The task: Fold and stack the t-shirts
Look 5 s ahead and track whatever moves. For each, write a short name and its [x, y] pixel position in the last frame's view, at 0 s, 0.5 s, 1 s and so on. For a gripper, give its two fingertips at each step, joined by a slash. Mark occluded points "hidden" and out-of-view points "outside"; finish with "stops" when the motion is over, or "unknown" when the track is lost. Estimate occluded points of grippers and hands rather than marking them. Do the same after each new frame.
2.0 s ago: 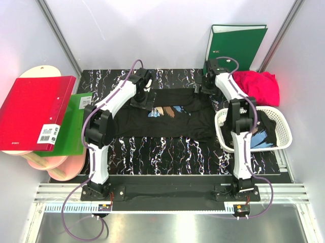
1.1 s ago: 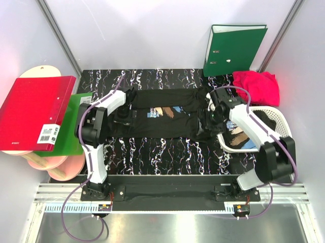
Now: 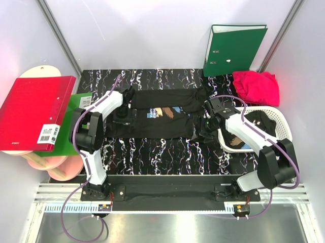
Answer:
robot's left gripper: [113, 130]/[129, 132] [115, 131]/[132, 132] [115, 130]/[132, 131] [115, 130]/[132, 131] [117, 127]/[133, 128] [117, 127]/[133, 128] [113, 127]/[130, 129] [110, 136]/[125, 138] [120, 141]/[120, 141] [119, 128]/[119, 128] [123, 115]/[123, 115]
robot's right gripper: [191, 139]/[204, 141] [196, 145]/[209, 149] [195, 133]/[196, 134] [202, 139]/[202, 139] [198, 130]/[198, 130] [195, 116]/[197, 116] [193, 107]/[207, 108] [193, 106]/[207, 107] [197, 105]/[210, 107] [199, 106]/[212, 108] [199, 106]/[213, 108]

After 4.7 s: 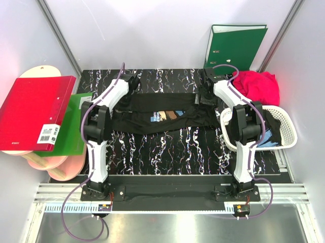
robot's left gripper: [120, 120]/[120, 120] [120, 110]/[120, 110] [109, 111]/[124, 111] [108, 114]/[125, 113] [110, 116]/[127, 116] [110, 116]/[127, 117] [111, 118]/[127, 119] stops
robot's right gripper: [199, 106]/[213, 108] [200, 107]/[213, 108] [199, 107]/[213, 109] [196, 104]/[208, 106] [192, 117]/[201, 119] [194, 113]/[194, 113] [195, 100]/[195, 100] [188, 96]/[203, 98] [195, 93]/[209, 95] [198, 106]/[201, 107] [199, 107]/[204, 108]

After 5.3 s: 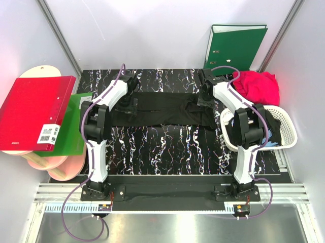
robot's left gripper: [113, 118]/[129, 120] [113, 118]/[129, 120] [113, 118]/[129, 121] [112, 119]/[129, 121] [112, 119]/[129, 122] [112, 120]/[128, 122] [115, 113]/[131, 115] [125, 117]/[127, 117] [127, 118]/[127, 118] [127, 118]/[127, 118] [128, 107]/[128, 107]
robot's right gripper: [201, 108]/[206, 109] [199, 110]/[204, 110] [200, 105]/[200, 105] [208, 97]/[208, 97] [209, 83]/[209, 83] [213, 94]/[214, 94] [208, 89]/[225, 93] [203, 117]/[203, 117] [210, 123]/[210, 123] [220, 118]/[220, 118] [209, 97]/[209, 97]

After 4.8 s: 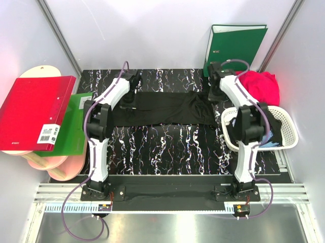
black t-shirt with print: [163, 108] [163, 108] [163, 108] [162, 110] [160, 114] [158, 118] [159, 122] [160, 125] stops
robot's left gripper: [127, 115]/[127, 115] [133, 99]/[133, 99] [142, 105]/[142, 105] [144, 102]/[144, 102] [134, 110]/[134, 110] [142, 129]/[142, 129] [156, 136]/[156, 136] [146, 133]/[160, 127] [131, 135]/[147, 130] [121, 152]/[137, 145] [133, 158]/[133, 158]
robot's right gripper: [215, 104]/[215, 104] [200, 110]/[200, 110] [197, 114]/[197, 114] [199, 119]/[199, 119] [200, 108]/[200, 108] [193, 96]/[193, 96] [168, 92]/[168, 92] [181, 79]/[183, 79] [184, 94]/[189, 94] [187, 136]/[189, 140] [184, 136]/[187, 142]

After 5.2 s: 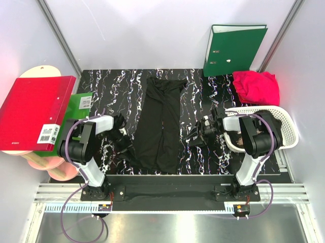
black t-shirt with print: [159, 126] [159, 126] [159, 126] [159, 126] [159, 126] [160, 125] [160, 124] [160, 117] [160, 109] stops
robot's left gripper: [131, 162]/[137, 159] [129, 167]/[143, 160] [129, 167]/[144, 160] [131, 173]/[143, 167] [133, 171]/[143, 166] [139, 166]/[139, 166] [139, 163]/[139, 163] [144, 138]/[144, 138] [151, 119]/[151, 119] [145, 113]/[149, 111] [139, 116]/[153, 111]
robot's right gripper: [185, 140]/[188, 146] [188, 149]/[194, 154] [177, 162]/[185, 163] [162, 160]/[171, 160] [170, 167]/[180, 167] [171, 171]/[173, 171] [174, 167]/[174, 167] [171, 146]/[171, 146] [180, 118]/[180, 118] [179, 111]/[179, 111] [178, 107]/[192, 105]

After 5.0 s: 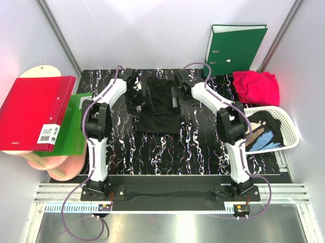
robot's left gripper: [139, 116]/[153, 110] [143, 120]/[143, 120] [140, 122]/[140, 122] [139, 124]/[139, 124] [139, 125]/[139, 125] [138, 126]/[138, 126] [138, 126]/[138, 126] [130, 124]/[143, 120] [131, 123]/[144, 117] [133, 126]/[146, 119] [137, 127]/[151, 121]
robot's right gripper: [177, 108]/[193, 106] [168, 109]/[168, 109] [164, 114]/[164, 114] [166, 102]/[166, 102] [168, 114]/[168, 114] [165, 114]/[165, 114] [169, 100]/[169, 100] [175, 99]/[181, 100] [184, 112]/[191, 120] [179, 117]/[186, 127] [169, 118]/[176, 127]

